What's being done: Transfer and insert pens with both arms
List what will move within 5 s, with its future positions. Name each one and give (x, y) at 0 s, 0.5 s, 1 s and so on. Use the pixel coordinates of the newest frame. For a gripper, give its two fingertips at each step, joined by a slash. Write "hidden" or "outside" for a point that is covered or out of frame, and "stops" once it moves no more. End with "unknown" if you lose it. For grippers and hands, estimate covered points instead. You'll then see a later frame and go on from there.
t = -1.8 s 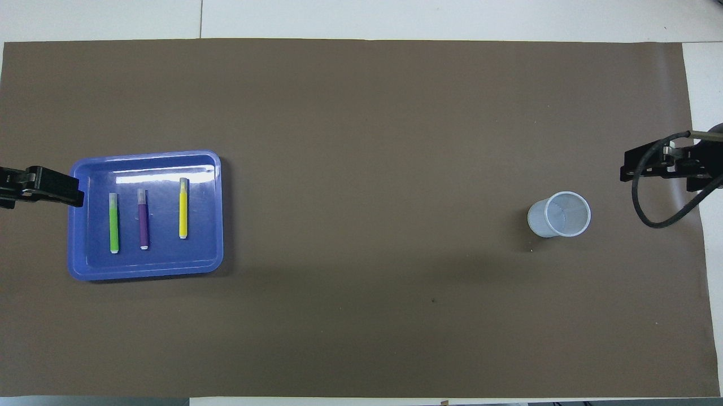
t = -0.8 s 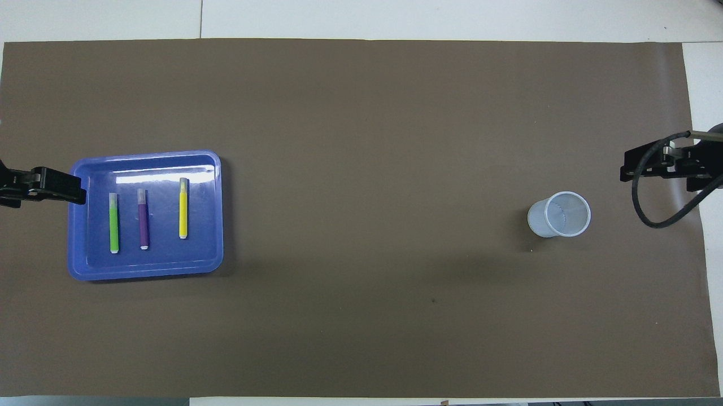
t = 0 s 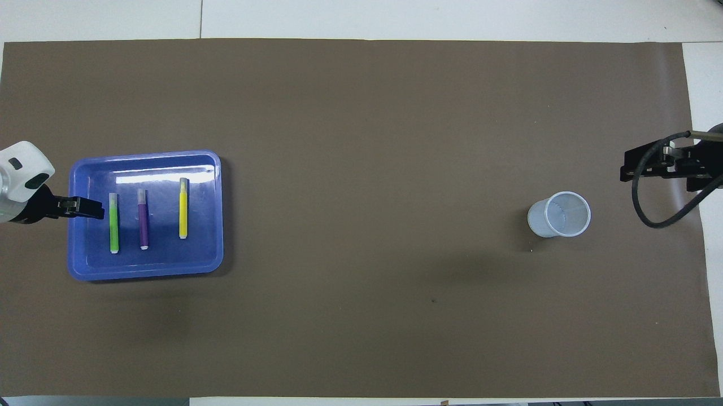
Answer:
green pen: (114, 223) (114, 223) (114, 223) (113, 223) (109, 224) (103, 220) (96, 211) (129, 201) (184, 196) (215, 186) (255, 182)
robot's left gripper: (98, 213)/(56, 213) (116, 211)/(83, 211) (118, 211)/(89, 211) (118, 213)/(96, 212) (111, 213)/(104, 213) (110, 211)/(103, 211) (97, 200)/(90, 200) (121, 183)/(113, 187) (189, 187)/(184, 195) (209, 176)/(207, 187) (249, 178)/(249, 189)
robot's right gripper: (689, 182)/(626, 174) (689, 182)/(626, 174) (689, 182)/(626, 174) (689, 182)/(626, 174) (689, 182)/(626, 174) (689, 183)/(626, 174) (687, 182)/(624, 174) (686, 182)/(623, 174) (679, 183)/(617, 174) (614, 170)/(565, 156) (511, 167)/(464, 141)

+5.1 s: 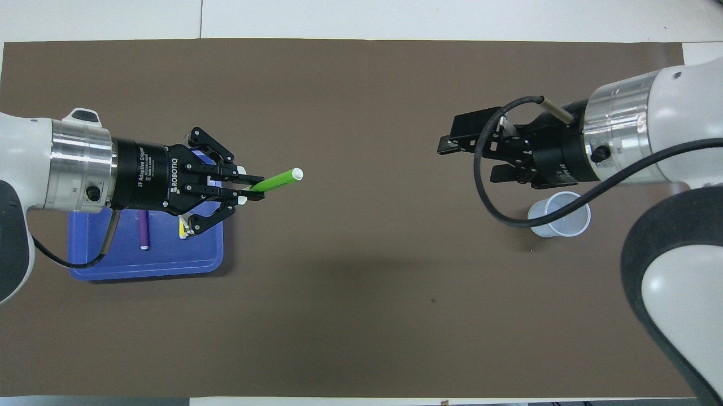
green pen: (270, 185) (286, 194) (297, 200) (301, 203) (301, 202) (301, 202) (309, 197) (348, 184) (453, 170) (549, 185) (587, 198)
robot's left gripper: (260, 182)/(260, 193) (276, 194)/(278, 204) (289, 198)/(290, 208) (291, 202)/(293, 213) (289, 200)/(290, 210) (291, 201)/(292, 212) (287, 192)/(292, 217) (259, 168)/(271, 227) (210, 163)/(223, 220) (189, 183)/(187, 239) (154, 184)/(142, 236)
robot's right gripper: (490, 173)/(442, 147) (430, 191)/(377, 167) (376, 200)/(319, 181) (348, 195)/(297, 181) (341, 199)/(292, 189) (318, 193)/(307, 191) (322, 190)/(310, 188) (357, 175)/(346, 174) (467, 156)/(456, 156) (557, 176)/(546, 177) (613, 183)/(603, 184)

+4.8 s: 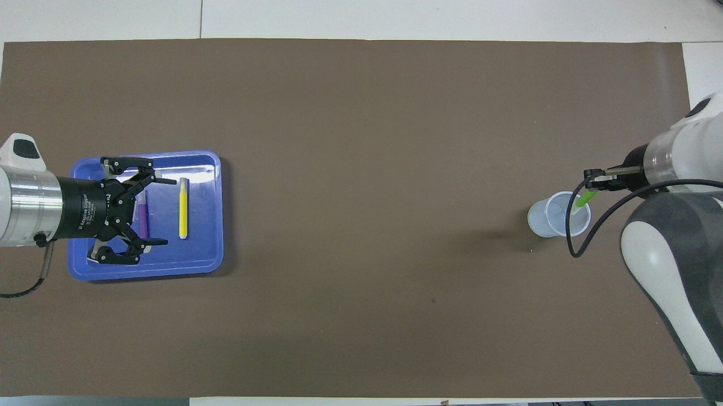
green pen: (590, 194) (582, 203) (576, 210) (574, 214) (576, 214) (572, 210) (560, 212) stops
purple pen: (143, 219) (143, 219) (143, 219) (143, 219) (143, 219) (143, 219) (143, 219) (142, 217) (136, 213) (124, 204) (127, 193)
robot's left gripper: (171, 182)/(163, 237) (139, 190)/(119, 236) (140, 198)/(108, 229) (148, 203)/(110, 217) (154, 213)/(119, 219) (156, 216)/(130, 221) (150, 216)/(136, 218) (146, 215)/(139, 216) (139, 209)/(132, 210) (124, 202)/(117, 204) (130, 186)/(123, 190)
robot's right gripper: (601, 183)/(591, 184) (602, 188)/(592, 189) (586, 199)/(577, 200) (586, 205)/(577, 206) (589, 207)/(581, 207) (599, 205)/(573, 207) (635, 188)/(587, 191) (670, 184)/(615, 185) (686, 172)/(627, 172) (670, 173)/(608, 171) (666, 174)/(604, 171)

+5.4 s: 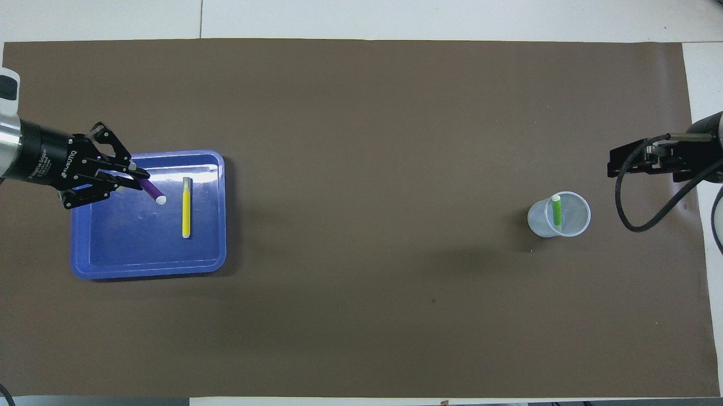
purple pen: (140, 182) (197, 189) (273, 205) (329, 207) (357, 211) (361, 209) (360, 205) (361, 204) (362, 202) (407, 188) (478, 191)
robot's left gripper: (144, 174)/(140, 182) (204, 177)/(202, 187) (281, 207)/(279, 219) (337, 202)/(338, 213) (355, 205)/(357, 216) (355, 203)/(358, 214) (353, 199)/(356, 210) (353, 199)/(355, 210) (353, 198)/(355, 209) (345, 183)/(355, 223) (274, 161)/(289, 217)
robot's right gripper: (674, 173)/(612, 169) (682, 174)/(619, 170) (676, 174)/(613, 170) (583, 172)/(530, 159) (479, 179)/(424, 164) (423, 207)/(363, 198) (415, 197)/(356, 187) (391, 197)/(361, 193) (376, 195)/(365, 194) (417, 177)/(406, 175) (501, 172)/(490, 170)

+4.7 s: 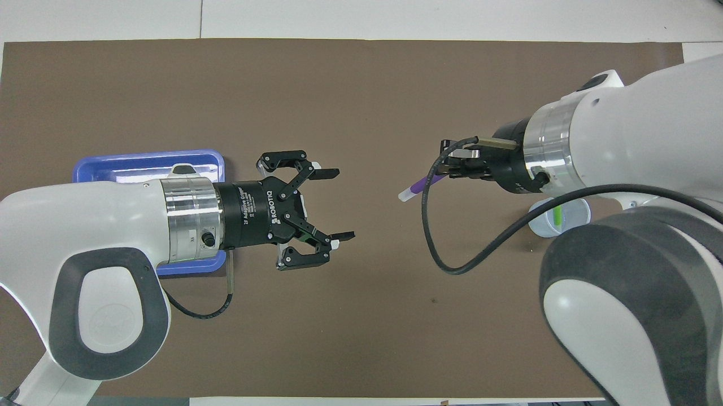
purple pen: (426, 183) (503, 195) (562, 206) (582, 213) (572, 216) (562, 217) (555, 212) stops
yellow pen: hidden (186, 208) (186, 208) (186, 208) (186, 208) (186, 208) (186, 208) (185, 208) (182, 208) (165, 204) (156, 198)
robot's left gripper: (336, 174)/(351, 229) (238, 169)/(249, 224) (182, 183)/(182, 237) (142, 199)/(119, 244) (168, 200)/(130, 221) (191, 201)/(152, 211) (193, 201)/(160, 208) (192, 204)/(170, 208) (184, 204)/(177, 206) (169, 201)/(161, 202) (157, 195)/(150, 197)
robot's right gripper: (448, 170)/(438, 168) (524, 179)/(513, 178) (586, 196)/(576, 197) (603, 202)/(593, 203) (586, 209)/(577, 210) (576, 211)/(568, 211) (594, 203)/(561, 205) (624, 191)/(575, 193) (675, 182)/(617, 182) (699, 173)/(636, 172) (697, 175)/(634, 174)

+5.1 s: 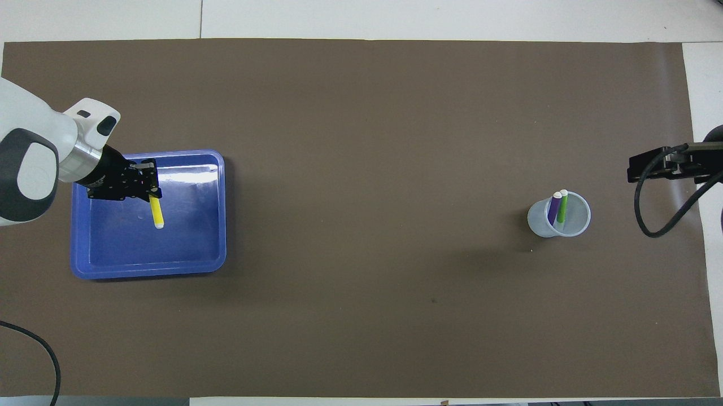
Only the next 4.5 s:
yellow pen: (155, 197) (191, 188) (214, 180) (263, 198) (317, 218) (341, 226) (342, 225) (342, 221) (344, 217) (377, 202)
robot's left gripper: (158, 193)/(150, 196) (193, 180)/(187, 187) (215, 173)/(213, 184) (263, 192)/(262, 203) (327, 215)/(328, 226) (345, 219)/(347, 229) (346, 215)/(348, 226) (345, 213)/(347, 224) (344, 211)/(346, 222) (335, 194)/(344, 234)
robot's right gripper: (696, 175)/(633, 174) (691, 175)/(628, 174) (683, 174)/(621, 174) (591, 172)/(536, 169) (497, 171)/(446, 162) (415, 192)/(359, 183) (388, 215)/(330, 213) (380, 213)/(340, 213) (363, 208)/(351, 208) (384, 196)/(373, 195)

